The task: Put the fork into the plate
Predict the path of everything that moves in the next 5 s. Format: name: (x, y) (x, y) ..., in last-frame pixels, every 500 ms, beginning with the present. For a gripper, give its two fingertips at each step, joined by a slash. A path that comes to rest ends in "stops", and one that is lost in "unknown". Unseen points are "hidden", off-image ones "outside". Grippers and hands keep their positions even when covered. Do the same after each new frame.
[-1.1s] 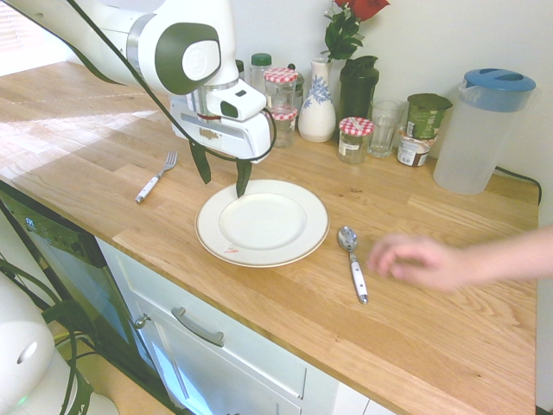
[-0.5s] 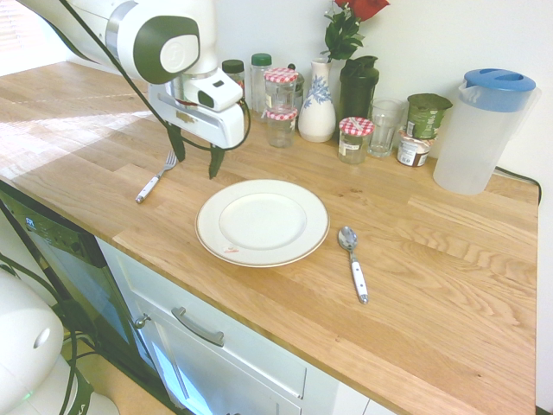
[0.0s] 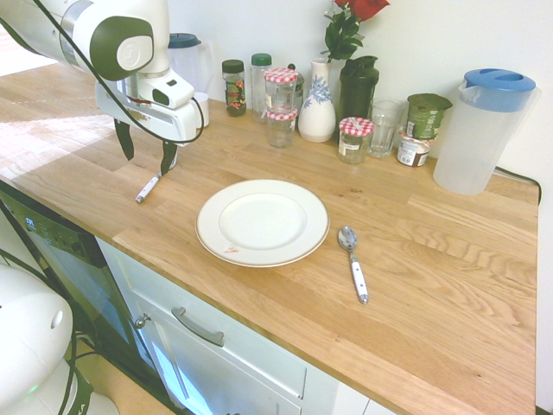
white-handled fork: (156, 177) (156, 177) (156, 177) (156, 177) (156, 177) (156, 175) (170, 165) (208, 149) (229, 161) (238, 177) (246, 194)
gripper: (163, 171)/(131, 157) (149, 181)/(116, 170) (159, 188)/(126, 179) (160, 192)/(128, 185) (152, 191)/(135, 187) (145, 188)/(141, 188) (160, 170)/(156, 169) (212, 158)/(209, 157) (216, 174)/(212, 173) (232, 207)/(228, 206) (237, 214)/(233, 212)

